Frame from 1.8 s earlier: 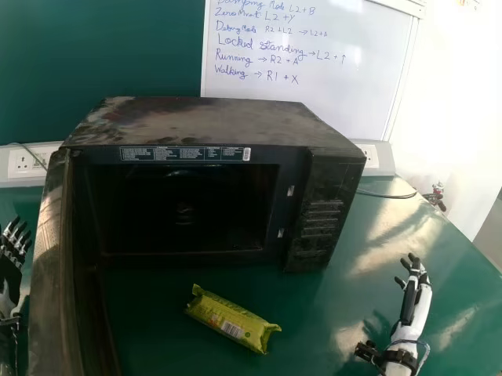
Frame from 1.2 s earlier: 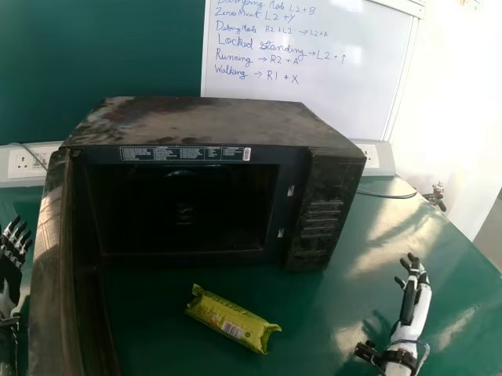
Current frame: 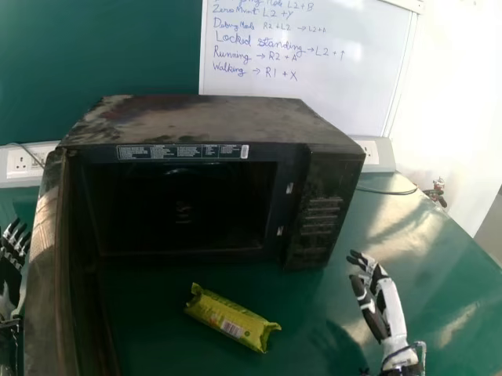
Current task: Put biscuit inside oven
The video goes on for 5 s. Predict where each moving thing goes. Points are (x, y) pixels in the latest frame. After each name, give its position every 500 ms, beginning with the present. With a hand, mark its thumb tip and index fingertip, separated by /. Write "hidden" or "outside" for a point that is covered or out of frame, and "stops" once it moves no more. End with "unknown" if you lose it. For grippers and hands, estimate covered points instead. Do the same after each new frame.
left robot hand: (1, 230)/(18, 219) (1, 230)/(18, 219) (1, 230)/(19, 219) (1, 230)/(19, 219) (1, 230)/(18, 219) (1, 230)/(17, 219) (1, 230)/(18, 218) (0, 228)/(16, 215) (0, 243)/(13, 232) (0, 261)/(6, 247) outside
right robot hand: (351, 275)/(350, 251) (335, 279)/(341, 249) (318, 285)/(330, 250) (294, 296)/(315, 257) (272, 303)/(295, 259) (257, 311)/(278, 266) (242, 322)/(264, 272) (236, 327)/(257, 276) (238, 328)/(259, 275) (238, 330)/(257, 275) (234, 335)/(250, 278)

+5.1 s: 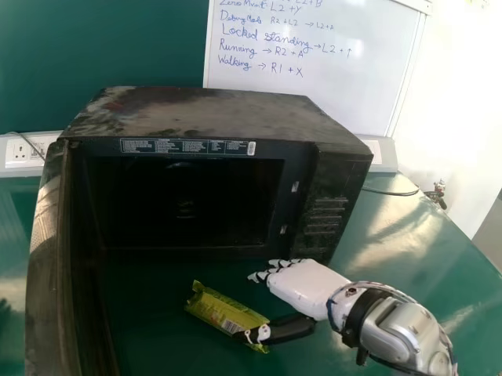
yellow-green biscuit packet: (232, 318) (232, 318) (232, 318) (232, 318) (232, 318) (233, 318) (234, 317) (234, 317) (234, 315) (234, 311) (235, 302)
right robot hand: (233, 336)/(248, 278) (234, 342)/(246, 284) (236, 348)/(245, 290) (235, 350)/(244, 292) (236, 355)/(242, 296) (233, 350)/(239, 294) (230, 345)/(237, 292) (221, 334)/(231, 294) (216, 321)/(227, 290) (215, 314)/(228, 287) (217, 303)/(233, 278)

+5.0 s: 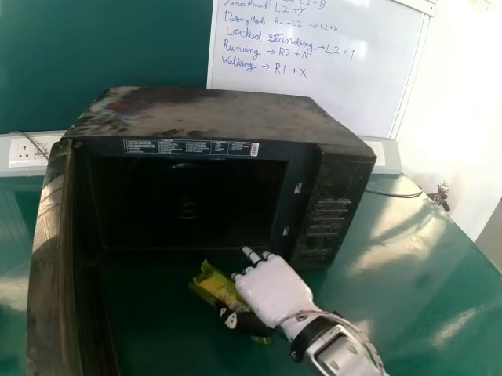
yellow-green biscuit packet: (235, 302) (239, 277) (237, 259) (229, 250) (220, 238) (214, 232) (210, 225) (207, 216) (204, 211) (199, 209) (195, 208)
right robot hand: (217, 303)/(233, 278) (223, 276)/(242, 250) (222, 257)/(242, 232) (216, 247)/(237, 223) (207, 236)/(229, 214) (202, 229)/(223, 209) (198, 222)/(218, 202) (195, 211)/(216, 193) (192, 206)/(212, 189) (187, 205)/(207, 187) (184, 203)/(203, 186)

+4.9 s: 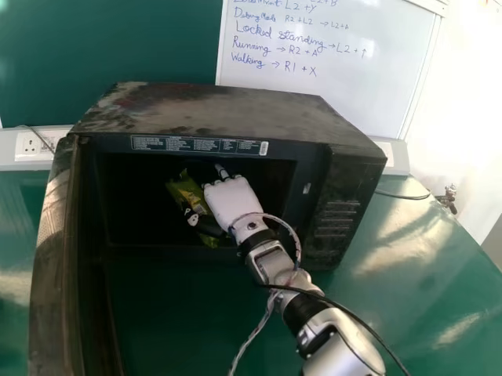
right robot hand: (184, 204)/(203, 186) (184, 201)/(203, 183) (187, 202)/(206, 185) (184, 211)/(206, 180) (183, 216)/(207, 179) (181, 217)/(208, 178) (186, 230)/(212, 188) (190, 243)/(217, 197) (196, 250)/(224, 201) (208, 254)/(238, 204) (225, 256)/(257, 209)

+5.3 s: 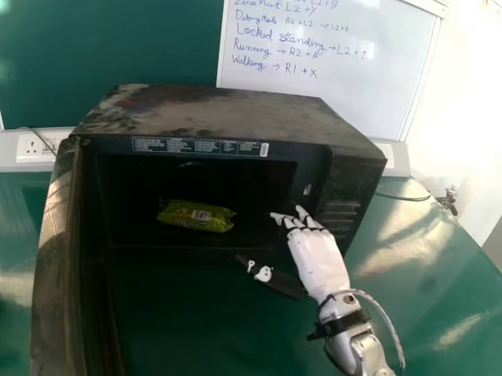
yellow-green biscuit packet: (196, 215) (196, 216) (196, 217) (197, 218) (204, 219) (212, 220) (212, 220) (212, 220) (215, 221) (222, 222) hidden
black microwave oven door: (71, 272) (71, 272) (71, 272) (71, 274) (77, 275) (85, 276) (85, 276) (85, 276) (96, 278) (133, 278) (185, 265)
left robot hand: outside outside outside (0, 265)/(2, 249) (13, 264)/(26, 249) (28, 263)/(56, 250) (39, 266)/(63, 256) (47, 268)/(70, 261) (55, 268)/(80, 261) (65, 266)/(102, 256) (75, 262)/(119, 252)
right robot hand: (236, 257)/(271, 214) (269, 250)/(287, 217) (302, 243)/(307, 221) (335, 241)/(340, 227) (354, 242)/(357, 232) (369, 244)/(370, 238) (374, 247)/(374, 239) (381, 250)/(379, 240) (386, 251)/(383, 240) stops

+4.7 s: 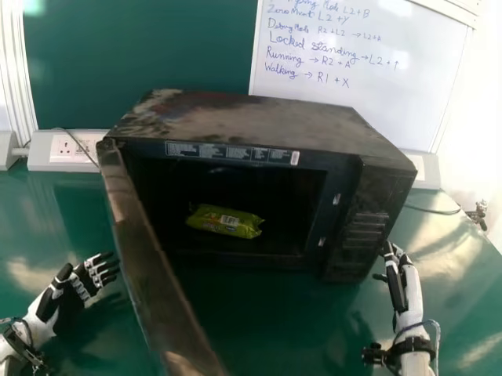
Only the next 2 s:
black microwave oven door: (153, 278) (206, 256) (230, 232) (234, 212) (235, 212)
left robot hand: (69, 265)/(113, 253) (79, 261)/(124, 251) (92, 257)/(139, 248) (107, 252)/(156, 244) (111, 245)/(160, 238)

